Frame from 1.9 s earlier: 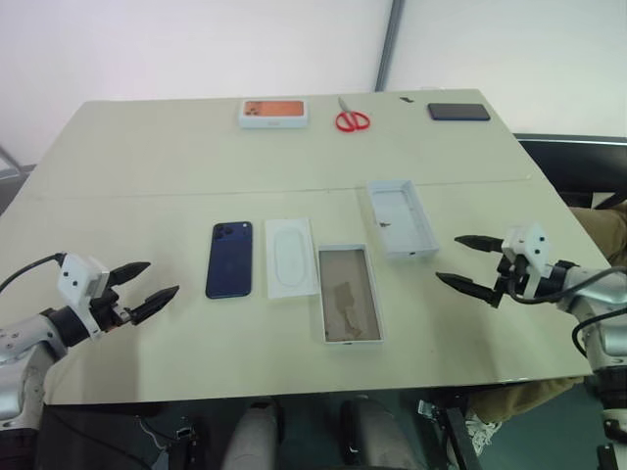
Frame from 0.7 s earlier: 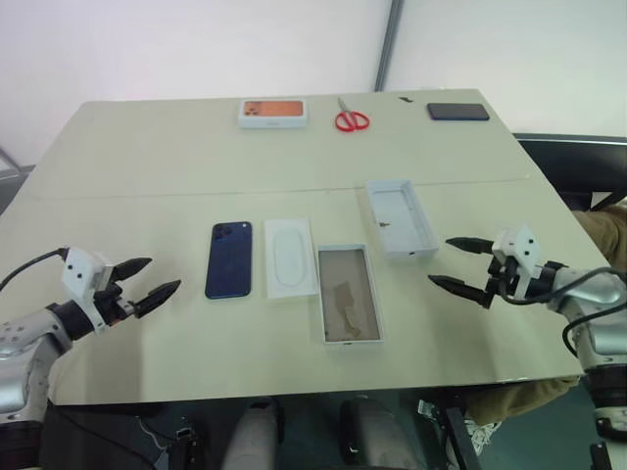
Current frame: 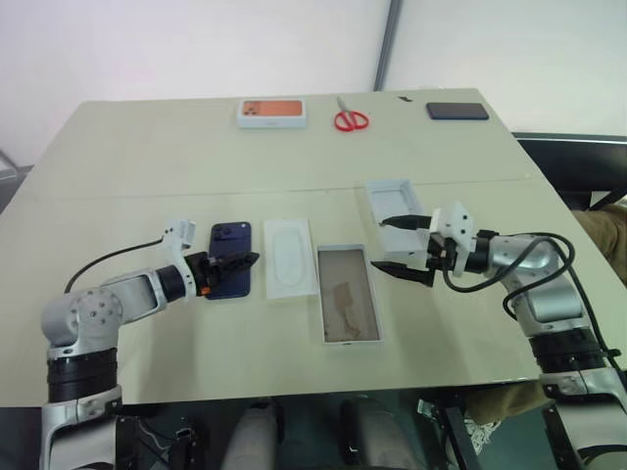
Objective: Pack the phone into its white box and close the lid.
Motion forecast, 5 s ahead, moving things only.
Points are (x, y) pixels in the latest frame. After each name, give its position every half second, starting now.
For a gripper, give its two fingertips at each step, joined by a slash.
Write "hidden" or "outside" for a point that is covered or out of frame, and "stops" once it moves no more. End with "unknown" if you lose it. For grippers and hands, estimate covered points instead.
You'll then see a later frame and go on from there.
white insert tray: (291, 258) (291, 258) (291, 258) (292, 258) (283, 252) (276, 233) (277, 227) (283, 227) (285, 216) (287, 224) (315, 240)
white box base with brown interior: (349, 294) (349, 294) (349, 294) (349, 294) (349, 294) (353, 291) (352, 295) (348, 286) (329, 252) stops
left gripper: (253, 255)/(260, 256) (276, 256)/(283, 254) (279, 260)/(286, 258) (274, 267)/(279, 265) (265, 262)/(269, 260) (258, 246)/(262, 244) (258, 241)/(262, 239) (265, 240)/(267, 238) (265, 231)/(269, 229) (268, 238)/(272, 236) (294, 254)/(298, 252)
right gripper: (381, 221)/(370, 262) (380, 223)/(368, 263) (380, 224)/(368, 263) (379, 223)/(367, 263) (374, 229)/(362, 270) (358, 299)/(364, 349) (348, 316)/(354, 357) (347, 328)/(346, 334) (324, 289)/(322, 295) (320, 273)/(321, 297) (372, 238)/(368, 261)

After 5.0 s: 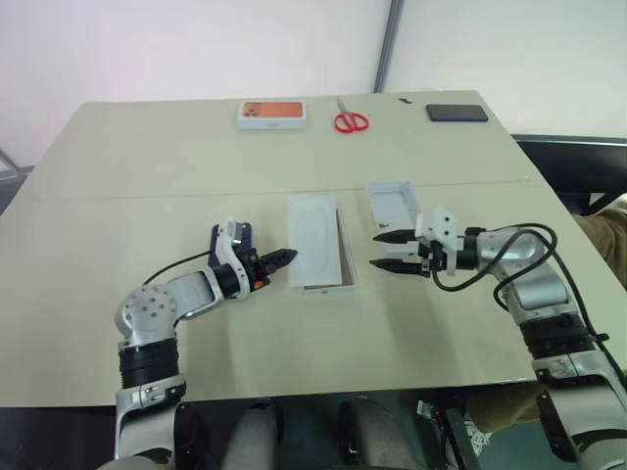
white insert tray: (315, 240) (319, 244) (323, 249) stops
left gripper: (294, 254)/(298, 252) (276, 242)/(286, 243) (258, 231)/(275, 234) (233, 230)/(255, 237) (222, 237)/(245, 245) (198, 247)/(208, 248) (201, 260)/(208, 256) (221, 266)/(229, 261) (235, 262)/(244, 258) (238, 261)/(246, 257) (238, 264)/(243, 261)
right gripper: (372, 238)/(368, 261) (358, 239)/(355, 254) (343, 240)/(342, 246) (324, 245)/(325, 248) (312, 256)/(313, 259) (279, 230)/(279, 233) (259, 249)/(260, 253) (255, 256)/(256, 260) stops

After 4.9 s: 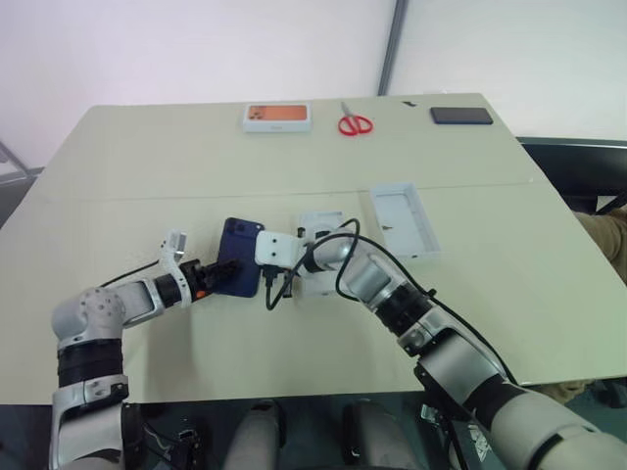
dark blue phone: (238, 257) (233, 249) (230, 243) (234, 237) (240, 232) (242, 233) (243, 232) (248, 230) (270, 249) (285, 257) (289, 260)
white insert tray: (325, 251) (325, 251) (325, 251) (325, 251) (325, 251) (321, 254) (307, 259) (291, 263) stops
white box base with brown interior: (326, 252) (326, 252) (326, 252) (326, 252) (325, 252) (322, 255) (307, 260) (291, 265) stops
left gripper: (239, 265)/(244, 262) (235, 259)/(239, 256) (233, 252)/(237, 249) (237, 245)/(241, 242) (243, 242)/(247, 239) (245, 243)/(249, 240) (246, 241)/(250, 238) (250, 240)/(254, 238) (271, 259)/(275, 257) (281, 258)/(285, 256) (276, 258)/(282, 255)
right gripper: (259, 258)/(260, 262) (257, 240)/(253, 256) (283, 246)/(280, 273) (326, 271)/(326, 305) (325, 273)/(325, 305) (317, 279)/(316, 302) (299, 287)/(298, 305) (285, 278)/(283, 307) (327, 233)/(318, 273) (351, 248)/(343, 287) (344, 244)/(336, 283)

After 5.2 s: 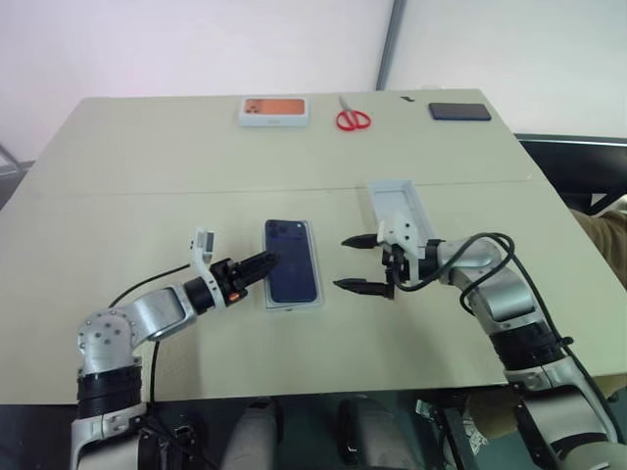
dark blue phone: (291, 261) (290, 264) (290, 264) (307, 263) (330, 261) (342, 261) stops
white box base with brown interior: (291, 265) (291, 265) (291, 265) (308, 264) (331, 262) (343, 262) stops
left gripper: (273, 258)/(280, 255) (265, 259)/(271, 258) (250, 256)/(256, 255) (276, 258)/(279, 257) (301, 259)/(304, 258) (312, 259)/(315, 258) (291, 250)/(298, 252) (267, 228)/(286, 240) (260, 225)/(283, 244) stops
right gripper: (341, 243)/(333, 282) (336, 245)/(328, 284) (322, 247)/(322, 250) (336, 254)/(336, 257) (355, 254)/(355, 257) (366, 254)/(366, 257) (368, 244)/(366, 252) (381, 203)/(366, 229) (386, 198)/(362, 220) (397, 215)/(367, 233) (388, 212)/(359, 232)

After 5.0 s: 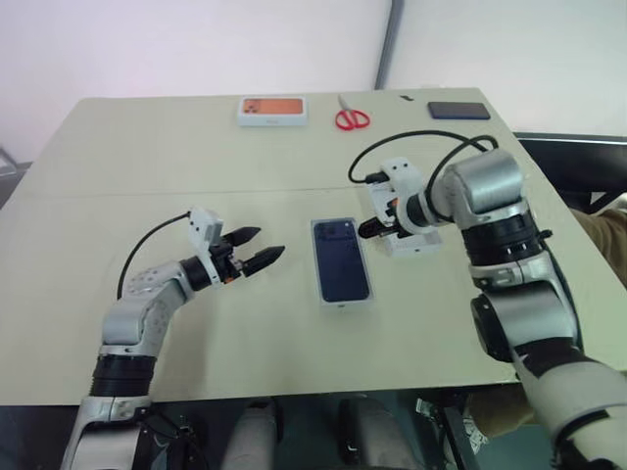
white box lid with blue phone picture: (405, 216) (405, 216) (390, 209) (371, 201) (303, 169) (293, 220) (279, 247) (297, 252) (320, 258) (326, 259) (330, 259)
left gripper: (262, 228)/(286, 246) (265, 226)/(289, 244) (265, 225)/(290, 243) (265, 223)/(290, 240) (262, 218)/(287, 234) (239, 212)/(265, 225) (262, 234)/(265, 234) (277, 236)/(281, 236) (297, 238)/(301, 238) (280, 250)/(283, 250) (293, 257)/(296, 257)
right gripper: (388, 212)/(359, 232) (387, 220)/(364, 233) (372, 218)/(360, 226) (356, 213)/(353, 217) (296, 195)/(292, 193) (291, 242)/(287, 240) (280, 266)/(276, 264) (315, 237)/(302, 246) (359, 199)/(336, 222) (359, 225)/(352, 232) (357, 238)/(355, 241)

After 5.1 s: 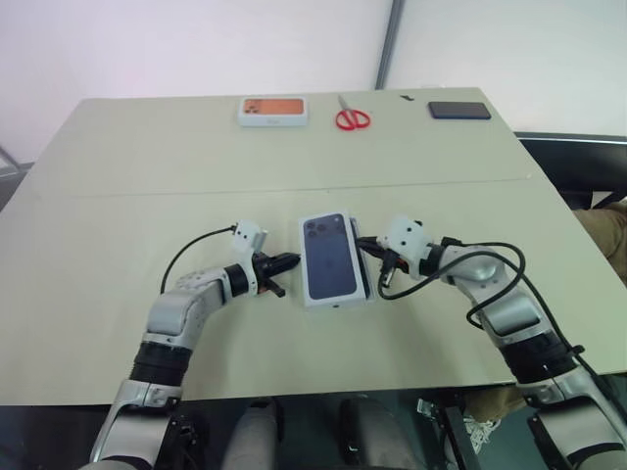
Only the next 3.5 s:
white box lid with blue phone picture: (331, 258) (338, 252) (342, 252) (344, 253) (344, 255) stops
left gripper: (298, 258)/(301, 258) (305, 250)/(308, 250) (308, 243)/(312, 243) (309, 242)/(313, 242) (308, 243)/(312, 243) (313, 248)/(317, 248) (302, 248)/(309, 251) (232, 231)/(256, 246)
right gripper: (357, 239)/(355, 242) (362, 233)/(362, 236) (368, 237)/(366, 239) (370, 240)/(369, 243) (366, 245)/(364, 248) (356, 256)/(355, 259) (355, 258)/(352, 266) (374, 233)/(362, 266)

